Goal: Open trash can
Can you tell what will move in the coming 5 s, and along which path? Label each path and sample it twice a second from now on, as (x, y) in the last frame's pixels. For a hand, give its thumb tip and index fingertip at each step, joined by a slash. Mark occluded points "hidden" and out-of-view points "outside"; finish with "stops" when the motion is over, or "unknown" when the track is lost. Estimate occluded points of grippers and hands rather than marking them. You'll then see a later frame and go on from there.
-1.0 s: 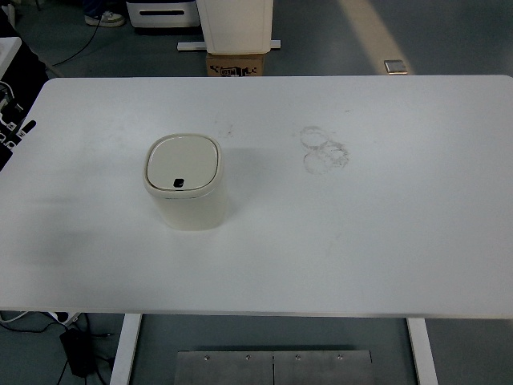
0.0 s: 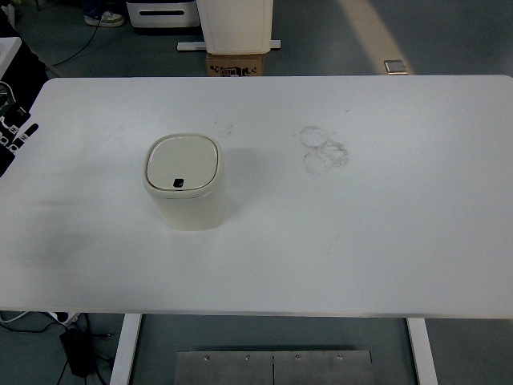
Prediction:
black and white robot hand: (37, 126)/(19, 104) (34, 126)/(16, 105) (31, 126)/(13, 105) (28, 126)/(10, 106) (30, 120)/(19, 89) (33, 114)/(28, 71) (70, 106)/(67, 58) (129, 98)/(126, 47) (146, 154)/(175, 90) (150, 164)/(189, 100) (148, 185)/(191, 121)

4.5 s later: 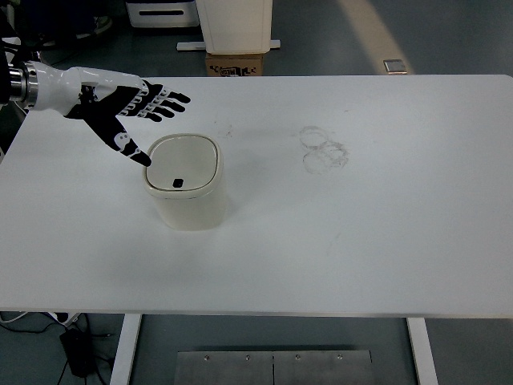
cream trash can lid: (182, 162) (182, 162) (182, 162) (182, 162) (182, 163) (180, 157) (176, 125) (178, 119) stops
black and white robot hand: (150, 164)/(189, 100) (148, 185)/(191, 121) (146, 206)/(193, 142) (157, 218)/(204, 156) (159, 222)/(207, 161) (159, 209)/(205, 147) (150, 158)/(188, 92) (115, 79)/(132, 18) (56, 34)/(55, 1) outside outside

